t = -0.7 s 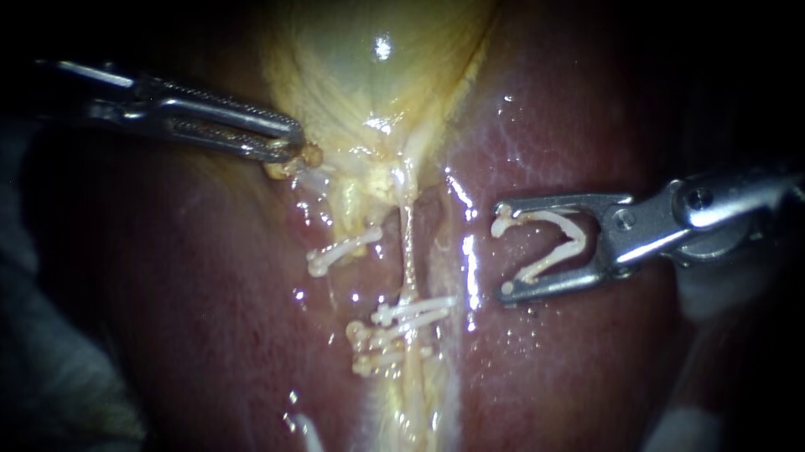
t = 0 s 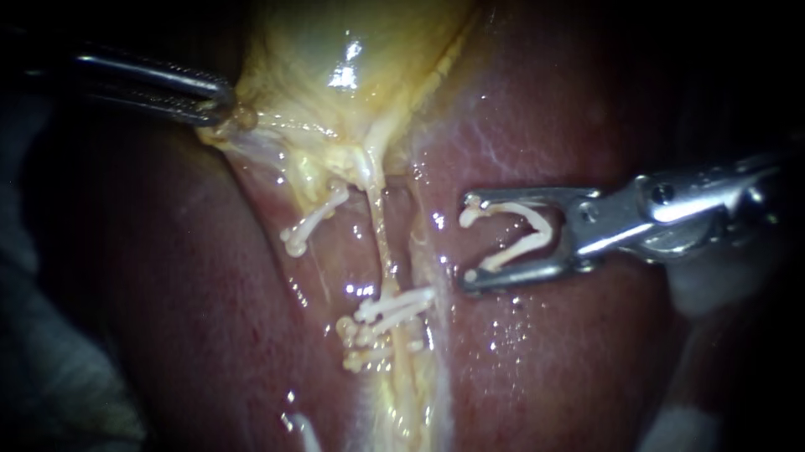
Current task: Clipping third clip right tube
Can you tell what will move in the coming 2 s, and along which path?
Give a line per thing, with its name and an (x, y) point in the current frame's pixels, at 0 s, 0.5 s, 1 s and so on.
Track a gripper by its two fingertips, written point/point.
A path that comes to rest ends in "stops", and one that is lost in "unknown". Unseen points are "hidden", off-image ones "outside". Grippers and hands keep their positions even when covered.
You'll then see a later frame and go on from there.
white surgical clip: (508, 234) (448, 240) (387, 246) (372, 242) (370, 234)
right gripper: (464, 198)/(462, 284) (404, 211)/(401, 283) (343, 223)/(340, 281) (324, 227)/(324, 268) (321, 228)/(321, 249)

